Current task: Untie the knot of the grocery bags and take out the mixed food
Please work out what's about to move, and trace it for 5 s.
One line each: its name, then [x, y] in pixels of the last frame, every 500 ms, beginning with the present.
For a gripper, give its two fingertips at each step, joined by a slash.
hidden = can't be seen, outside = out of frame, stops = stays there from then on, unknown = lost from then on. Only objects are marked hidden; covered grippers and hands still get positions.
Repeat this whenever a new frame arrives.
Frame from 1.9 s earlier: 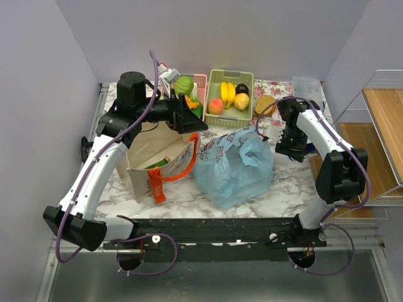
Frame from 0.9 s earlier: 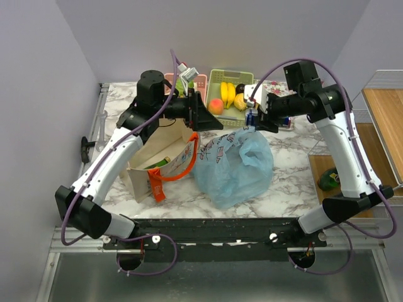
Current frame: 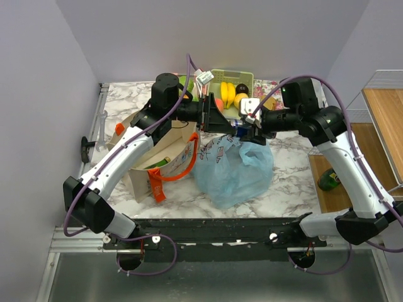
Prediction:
blue and silver drink can: [248, 129] [242, 129] [232, 130] [228, 132] [226, 133] [225, 133] [227, 133] [228, 133] [259, 135] [291, 142] [308, 152]
robot's left gripper: [230, 128]/[236, 130] [222, 129]/[230, 131] [232, 131]/[234, 131] [230, 133]/[231, 134] [224, 134]/[227, 134] [225, 135]/[227, 134] [226, 134]/[228, 133] [225, 134]/[228, 134] [198, 120]/[205, 122] [197, 124]/[203, 125] [196, 126]/[202, 128]
robot's right gripper: [239, 138]/[239, 121] [236, 137]/[236, 120] [226, 138]/[224, 121] [227, 140]/[225, 122] [242, 140]/[242, 116] [239, 143]/[239, 115] [234, 141]/[233, 122] [234, 141]/[232, 123] [266, 142]/[266, 126] [298, 149]/[301, 137] [317, 156]/[320, 144]

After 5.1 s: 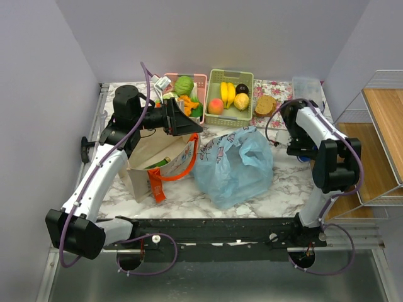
blue and silver drink can: [312, 154] [320, 160] [324, 160] hidden hidden hidden [328, 158] stops
robot's left gripper: [196, 125]/[202, 127] [197, 124]/[203, 126] [197, 125]/[203, 126] [197, 125]/[203, 126] [197, 125]/[203, 126] [197, 124]/[203, 126] [194, 122]/[202, 127] [162, 118]/[170, 128] [144, 151]/[154, 169] [153, 164]/[156, 167] [156, 151]/[160, 157]
robot's right gripper: [318, 160]/[321, 148] [328, 165]/[329, 153] [333, 163]/[334, 151] [336, 167]/[336, 154] [336, 171]/[336, 152] [327, 169]/[328, 150] [309, 157]/[312, 136] [279, 118]/[290, 98] [259, 111]/[271, 99] [259, 112]/[272, 100] [251, 118]/[262, 105]

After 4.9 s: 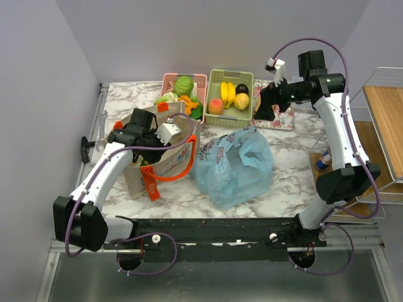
green glass bottle: [150, 160] [155, 154] [160, 147] [159, 141] [156, 125] [176, 129] [202, 158] [203, 180] [205, 180] hidden hidden
light blue plastic bag: [234, 166] [234, 166] [234, 166] [234, 166] [234, 166] [232, 170] [246, 163] [249, 156] [248, 154] stops
robot's left gripper: [156, 153]/[160, 159] [160, 139]/[164, 143] [161, 130]/[166, 134] [160, 120]/[165, 124] [158, 101]/[163, 105] [182, 101]/[186, 108] [213, 136]/[215, 143] [216, 169]/[216, 175] [217, 169]/[218, 180] [208, 133]/[215, 161] [151, 122]/[170, 136]
robot's right gripper: [254, 117]/[265, 104] [244, 124]/[254, 110] [222, 126]/[230, 110] [193, 124]/[201, 108] [202, 129]/[213, 113] [223, 161]/[234, 147] [242, 156]/[256, 145] [238, 142]/[252, 130] [238, 137]/[251, 121] [235, 133]/[243, 112] [204, 180]/[196, 151]

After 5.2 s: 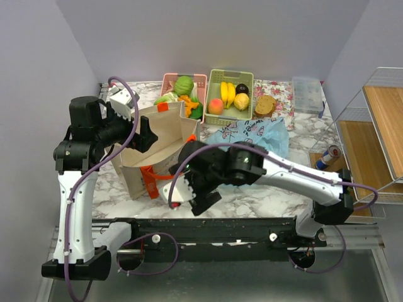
green glass bottle: hidden [205, 180] [205, 180] [205, 180] [206, 180] [205, 179] [200, 177] [200, 170] [216, 151] [252, 130] [286, 145]
robot's left gripper: [136, 126]/[158, 137] [133, 129]/[154, 135] [137, 136]/[157, 143] [138, 140]/[158, 147] [139, 140]/[158, 147] [139, 139]/[158, 146] [139, 136]/[158, 143] [141, 134]/[159, 140] [143, 133]/[160, 139] [145, 132]/[161, 137] [146, 128]/[162, 132]
robot's right gripper: [200, 197]/[186, 171] [212, 203]/[194, 185] [212, 199]/[195, 184] [213, 193]/[195, 178] [218, 187]/[202, 173] [221, 184]/[207, 173] [210, 185]/[197, 173] [210, 178]/[197, 164] [230, 158]/[219, 142] [266, 135]/[259, 116] [299, 159]/[294, 140]

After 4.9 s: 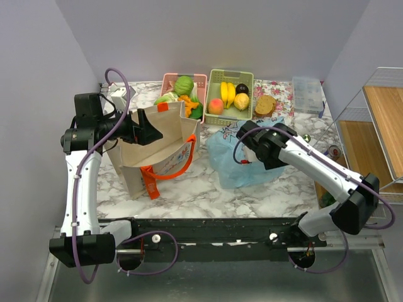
light blue plastic bag: [248, 152] [248, 152] [248, 152] [249, 153] [250, 154] [253, 156] [255, 158] [255, 161] stops
robot's left gripper: [146, 130]/[162, 134] [146, 124]/[162, 129] [150, 124]/[165, 128] [153, 123]/[168, 128] [153, 122]/[168, 127] [154, 121]/[169, 127] [156, 122]/[171, 127] [158, 120]/[172, 125] stops
robot's right gripper: [296, 153]/[291, 134] [310, 183]/[305, 164] [311, 190]/[308, 171] [316, 179]/[313, 162] [326, 181]/[324, 164] [332, 183]/[330, 166] [336, 186]/[334, 170] stops

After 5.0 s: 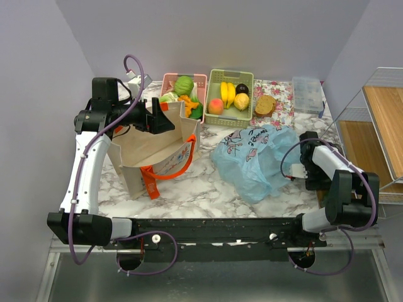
light blue plastic bag: [256, 162] [253, 160] [244, 157] [237, 159] [239, 159] [241, 170] [239, 184] [241, 178] [244, 154] [243, 138] [203, 122]
robot's left gripper: [160, 121]/[175, 126] [160, 121]/[175, 126] [162, 122]/[177, 127] [188, 118]/[200, 137] [222, 141]/[230, 153] [219, 194]/[219, 205] [212, 197]/[208, 212] [201, 147]/[207, 172] [217, 133]/[223, 160] [244, 128]/[246, 150] [195, 116]/[195, 117]
robot's right gripper: [338, 188]/[335, 169] [332, 188]/[329, 169] [314, 183]/[311, 163] [291, 187]/[289, 169] [283, 187]/[284, 165] [266, 136]/[285, 118] [250, 173]/[263, 160] [259, 183]/[259, 183] [256, 148]/[256, 147] [228, 145]/[228, 143] [237, 144]/[249, 116]

